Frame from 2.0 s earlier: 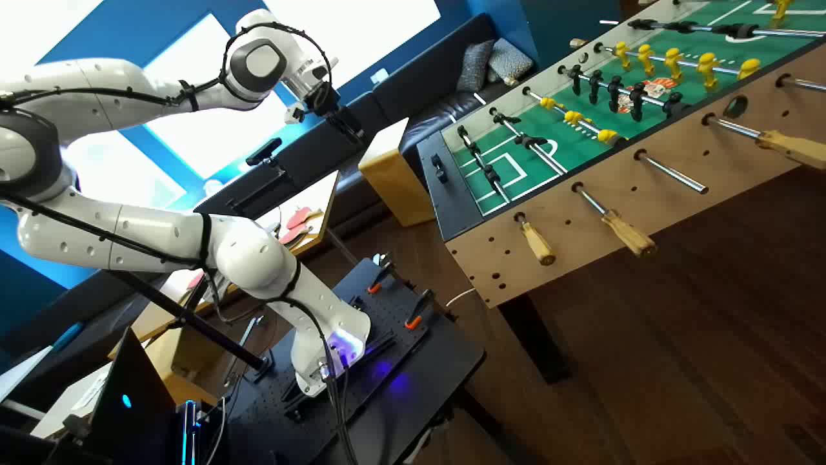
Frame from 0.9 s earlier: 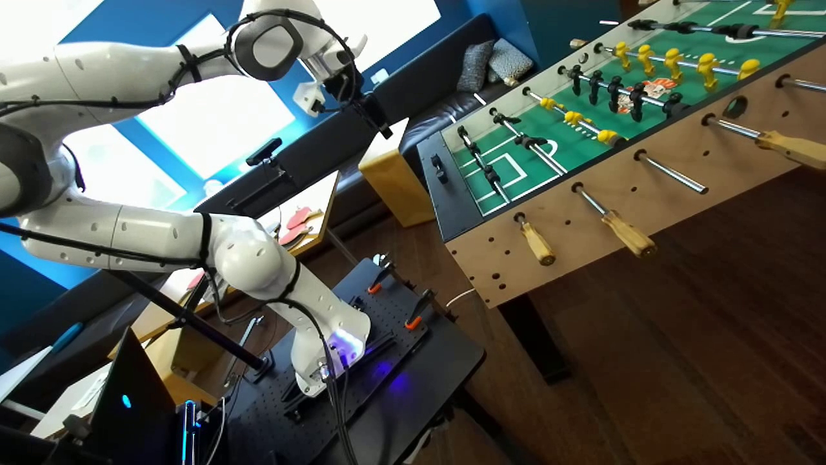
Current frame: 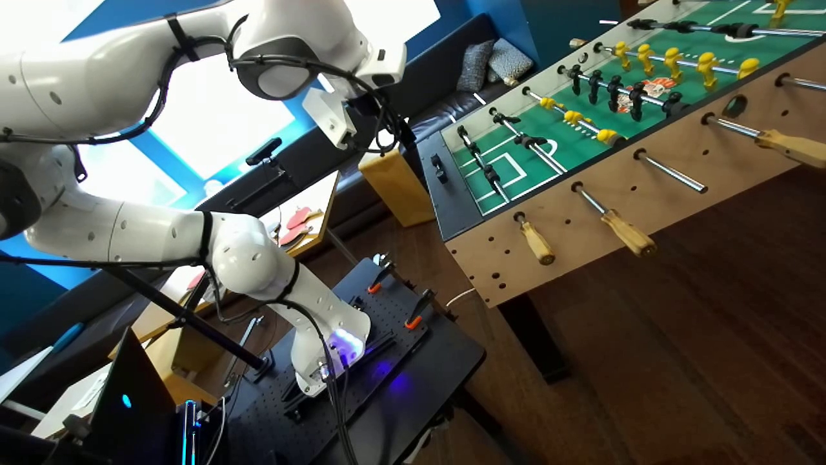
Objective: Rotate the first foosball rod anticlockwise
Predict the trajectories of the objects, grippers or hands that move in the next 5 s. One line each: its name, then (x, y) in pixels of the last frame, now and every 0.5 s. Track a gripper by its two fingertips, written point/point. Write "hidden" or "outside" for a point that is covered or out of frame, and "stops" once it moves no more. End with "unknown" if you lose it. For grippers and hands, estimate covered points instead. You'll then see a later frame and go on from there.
gripper: (413, 146)/(390, 125) (419, 152)/(398, 119) (426, 181)/(414, 133) (433, 185)/(427, 137) (442, 188)/(452, 139) (456, 218)/(475, 173) (457, 210)/(484, 170) (474, 213)/(514, 187) (487, 229)/(530, 215) (491, 234)/(535, 224) (504, 244)/(545, 248)

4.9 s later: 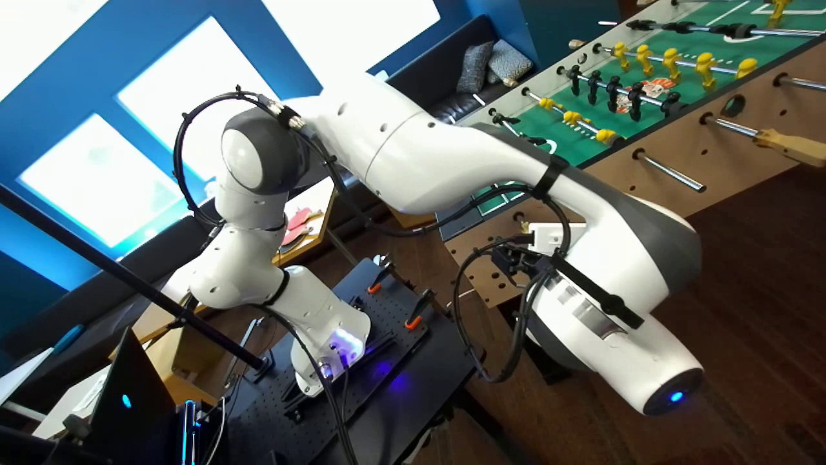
gripper: (501, 242)/(543, 242) (518, 244)/(554, 256) (534, 242)/(567, 258) (538, 241)/(572, 257) (537, 244)/(569, 260) (539, 252)/(570, 270) (534, 246)/(563, 264) (533, 244)/(556, 259) (534, 244)/(546, 252) stops

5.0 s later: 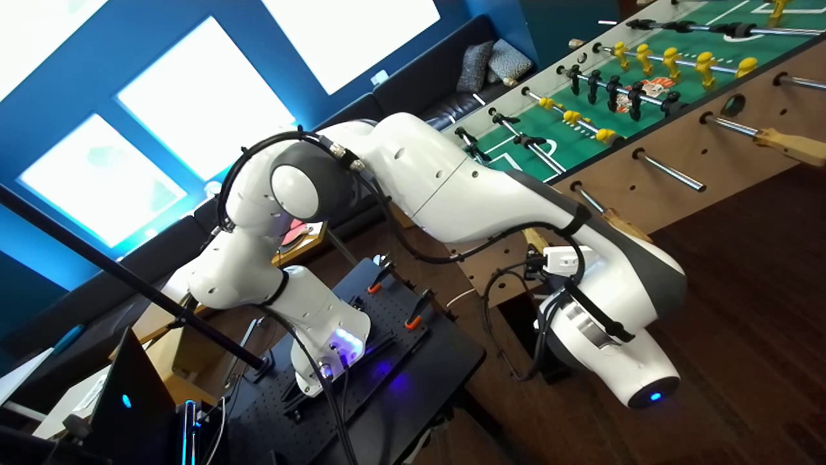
gripper: (532, 249)/(549, 248) (532, 251)/(549, 246) (532, 253)/(549, 245) (534, 256)/(548, 244) (537, 258)/(545, 244) (538, 258)/(544, 244) (541, 258)/(541, 244) (544, 257)/(537, 244) (545, 256)/(536, 245) stops

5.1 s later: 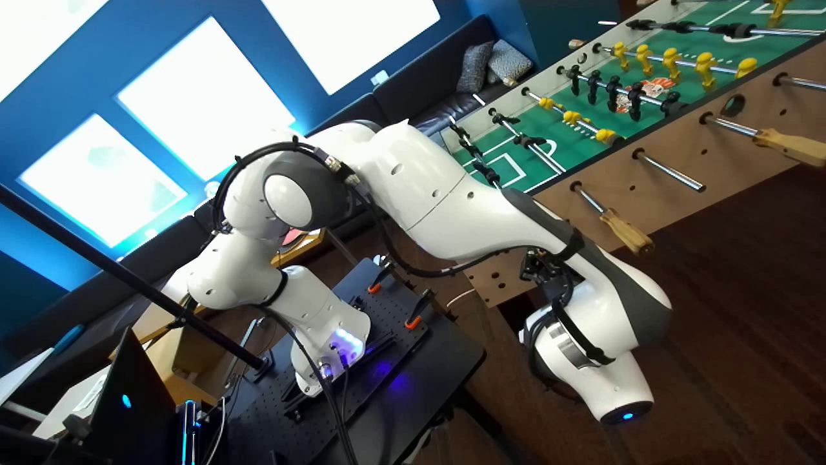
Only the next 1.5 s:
gripper: (549, 251)/(532, 249) (552, 250)/(530, 252) (557, 257)/(518, 257) (560, 261)/(519, 261)

